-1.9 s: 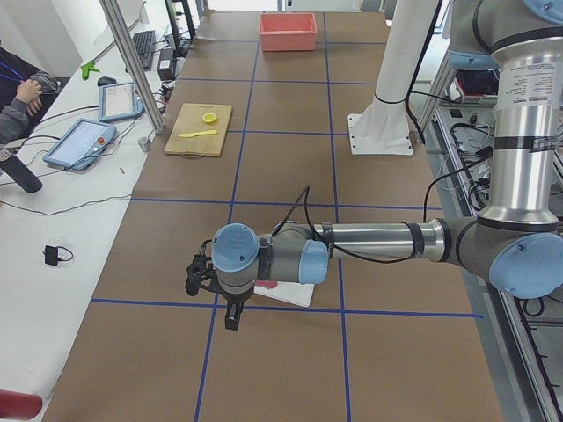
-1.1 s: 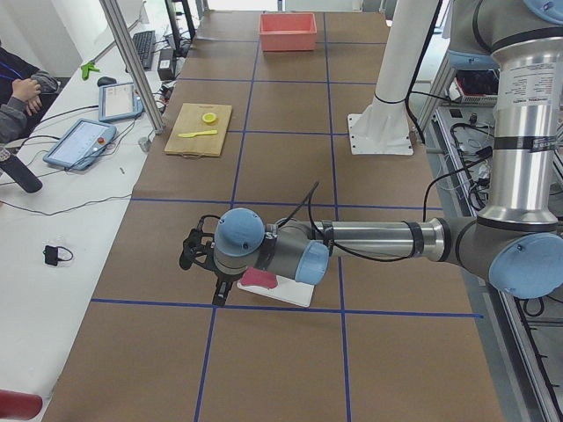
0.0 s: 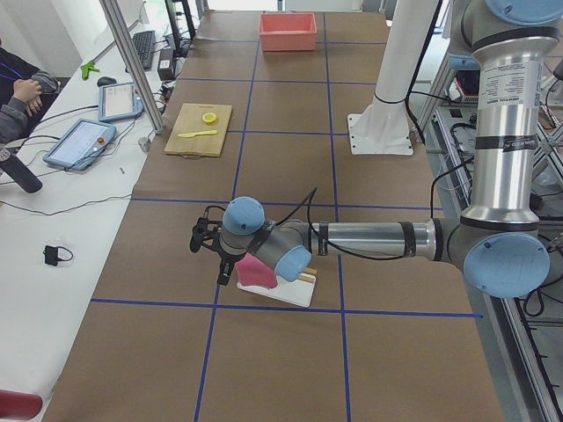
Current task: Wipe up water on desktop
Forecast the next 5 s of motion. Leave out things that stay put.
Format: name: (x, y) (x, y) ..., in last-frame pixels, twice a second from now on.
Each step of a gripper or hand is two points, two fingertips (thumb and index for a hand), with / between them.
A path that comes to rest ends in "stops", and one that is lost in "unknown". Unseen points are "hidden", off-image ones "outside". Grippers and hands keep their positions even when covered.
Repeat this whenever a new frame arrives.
pink cloth: (256, 273) (256, 273) (256, 273) (253, 271) (250, 268) (244, 247) (235, 213) (227, 179) (228, 149) (238, 124) (249, 100)
hand on the left: (32, 81)/(40, 85) (27, 80)/(34, 84) (22, 78)/(29, 83) stops
robot's left gripper: (222, 278)/(231, 250) (245, 278)/(251, 259) (247, 271)/(250, 264) (248, 267)/(249, 266) (248, 260)/(248, 260) (232, 245)/(232, 244) (215, 209)/(215, 209) (215, 170)/(215, 169) (224, 132)/(223, 131) (236, 108)/(236, 107) (247, 90)/(247, 89)
robot's right gripper: (280, 4)/outside (280, 4)/outside (280, 4)/outside (280, 4)/outside (280, 4)/outside (278, 3)/outside (272, 15)/(264, 6) (267, 34)/(258, 26) (264, 54)/(255, 46) (273, 79)/(262, 68) (282, 90)/(271, 78)

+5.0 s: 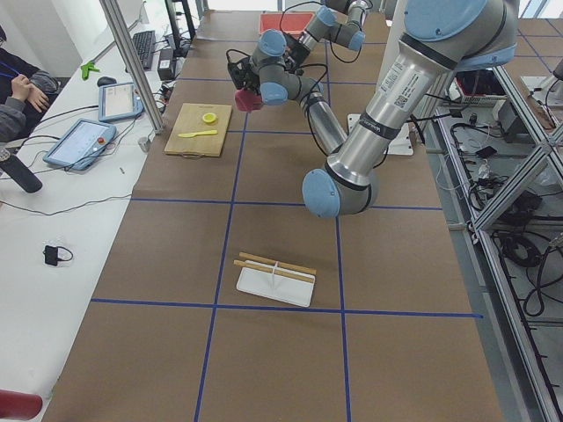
pink cloth: (248, 100) (259, 92) (267, 84) (269, 81) (270, 80) (270, 79) (269, 79) (268, 79) (266, 79) stops
robot's left gripper: (246, 91)/(246, 90) (259, 81)/(258, 81) (268, 73)/(268, 73) (270, 69)/(270, 68) (271, 68)/(270, 67) (271, 69)/(271, 68) (271, 70)/(270, 69) (271, 81)/(268, 75) (264, 107)/(259, 86) (243, 148)/(245, 126) (210, 192)/(224, 173)
robot's right gripper: (282, 89)/(271, 78) (283, 92)/(272, 80) (284, 92)/(273, 80) (283, 93)/(273, 82) (280, 92)/(274, 86) (278, 91)/(275, 88) (276, 89)/(276, 89) (274, 87)/(274, 86) (269, 83)/(268, 82) (262, 81)/(262, 81) (261, 80)/(261, 80)

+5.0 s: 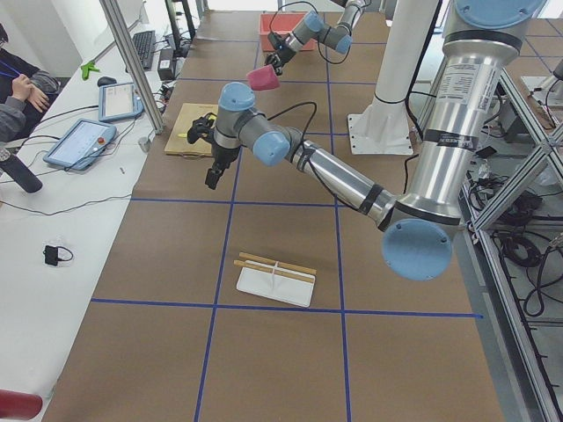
pink cloth: (263, 78) (268, 74) (274, 71) (288, 74) (303, 78) (302, 80) (296, 87) (290, 96) (287, 106) (293, 116) (295, 101)
robot's left gripper: (211, 189)/(225, 170) (186, 256)/(207, 231) (195, 294)/(216, 265) (199, 299)/(220, 270) (201, 301)/(222, 272) stops
robot's right gripper: (261, 80)/(261, 80) (264, 80)/(264, 79) (275, 67)/(275, 66) (290, 66)/(289, 65) (306, 69)/(306, 69) (303, 70)/(302, 69) (294, 73)/(294, 72) (290, 86)/(289, 85) (289, 103)/(289, 102) (296, 114)/(296, 114) (297, 97)/(297, 96)

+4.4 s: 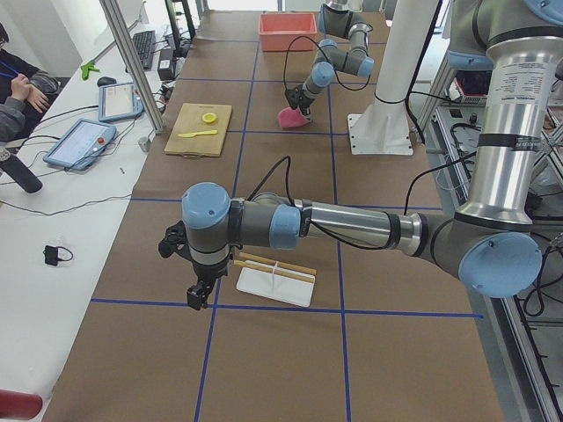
pink cloth: (293, 118) (295, 103) (297, 88) (298, 74) (297, 87) (295, 102) (293, 117) (294, 104) (295, 89) (294, 90) (291, 112)
robot's right gripper: (295, 113)/(295, 112) (297, 102)/(297, 101) (298, 70)/(298, 70) (299, 62)/(299, 62) (299, 85)/(299, 84) (295, 108)/(295, 108) (295, 115)/(295, 114) (299, 82)/(299, 81) (299, 61)/(299, 61) (297, 83)/(297, 83) (294, 108)/(294, 107)

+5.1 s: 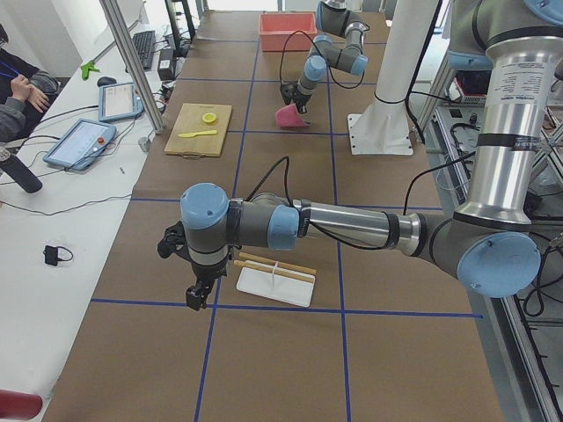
pink cloth: (290, 117) (287, 107) (274, 69) (266, 34) (281, 21) (295, 8) (300, 13) (302, 25) (304, 33) stops
robot's left gripper: (202, 305)/(222, 276) (202, 306)/(222, 277) (205, 312)/(225, 282) (212, 317)/(231, 287) (214, 318)/(232, 287) (213, 316)/(231, 286) (212, 315)/(231, 285) (213, 317)/(232, 286) (219, 324)/(236, 293) (236, 332)/(251, 300) (238, 330)/(253, 298)
robot's right gripper: (294, 114)/(293, 113) (292, 106)/(291, 106) (278, 60)/(278, 59) (267, 25)/(267, 25) (278, 0)/outside (298, 1)/(298, 1) (306, 8)/(304, 4) (289, 1)/outside outside (267, 7)/outside (270, 9)/(268, 2)

